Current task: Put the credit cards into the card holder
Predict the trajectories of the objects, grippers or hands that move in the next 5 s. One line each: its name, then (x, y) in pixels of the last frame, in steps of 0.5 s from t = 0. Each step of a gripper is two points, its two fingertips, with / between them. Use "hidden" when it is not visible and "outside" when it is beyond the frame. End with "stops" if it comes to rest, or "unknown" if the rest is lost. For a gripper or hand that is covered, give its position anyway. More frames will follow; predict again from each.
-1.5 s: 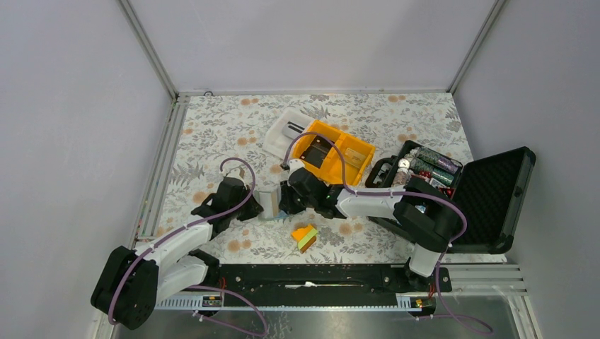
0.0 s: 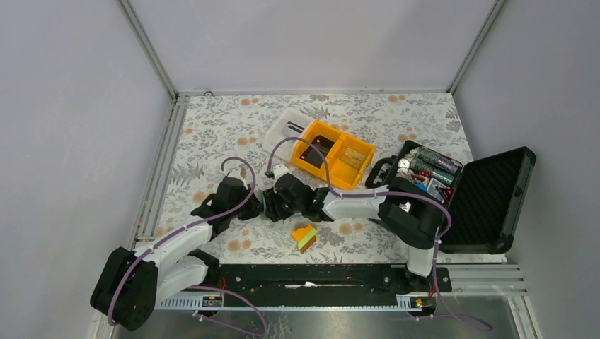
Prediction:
robot's left gripper: (263, 208)/(264, 207) (263, 208)/(264, 207) (263, 208)/(264, 208) (259, 209)/(263, 208) (231, 195)/(255, 186) (208, 172)/(238, 167) stops
robot's right gripper: (266, 214)/(276, 208) (265, 213)/(274, 208) (272, 206)/(280, 203) (290, 202)/(301, 197) (303, 184)/(325, 175) (339, 164)/(358, 154) (344, 165)/(358, 152) (343, 166)/(352, 157) stops

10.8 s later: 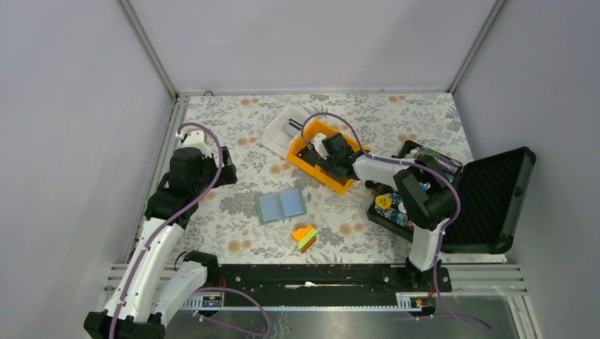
robot's right gripper: (339, 170)/(349, 158) (339, 168)/(347, 157) (343, 160)/(343, 160) (347, 158)/(347, 158) (347, 161)/(347, 161) (349, 158)/(349, 158) (347, 159)/(348, 159) (349, 159)/(349, 159) (342, 161)/(347, 158) (337, 167)/(348, 161) (348, 167)/(359, 161)

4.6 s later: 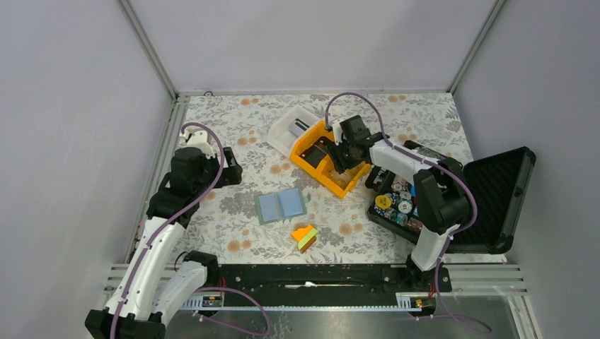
robot's right gripper: (337, 170)/(348, 162) (349, 165)/(359, 159) (346, 166)/(357, 158) (349, 168)/(359, 160) (351, 168)/(361, 160) (351, 165)/(361, 157) (348, 165)/(358, 157) (350, 165)/(359, 158) (351, 162)/(360, 156) (353, 158)/(362, 151) (349, 163)/(360, 155)

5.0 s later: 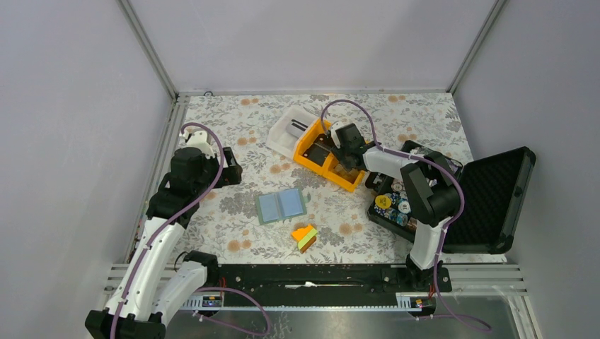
yellow two-compartment bin: (335, 155) (335, 155) (335, 155) (335, 155) (332, 156) (330, 158) (325, 167) (321, 176) stops
white plastic bin: (292, 131) (292, 131) (292, 131) (292, 131) (292, 130) (292, 129) (289, 135) (286, 141) stops
robot's left gripper: (212, 171)/(240, 167) (212, 171)/(240, 167) (243, 156)/(267, 155) (300, 144)/(323, 147) (319, 147)/(338, 153) (324, 160)/(328, 162) (313, 176)/(317, 179) stops
robot's right gripper: (349, 163)/(360, 155) (350, 159)/(360, 151) (342, 150)/(359, 142) (349, 140)/(373, 136) (354, 150)/(377, 147) (344, 166)/(361, 161) (337, 179)/(352, 172) (334, 188)/(345, 181) (336, 186)/(348, 178) stops

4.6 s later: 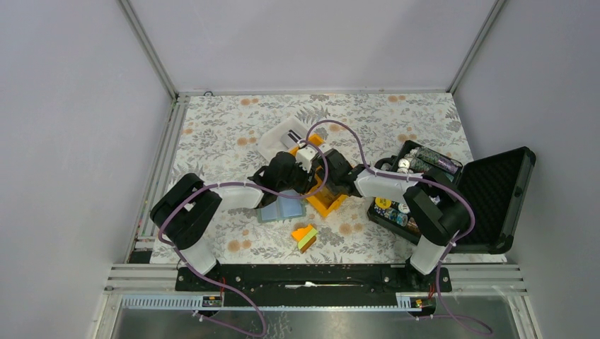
robot's right gripper: (336, 184)/(347, 175) (336, 185)/(348, 175) (337, 184)/(348, 175) (338, 183)/(348, 175) (338, 183)/(349, 175) (338, 183)/(349, 175) (340, 181)/(346, 176) (343, 179)/(347, 175) (346, 171)/(349, 169) (334, 184)/(349, 175) (331, 189)/(349, 178)

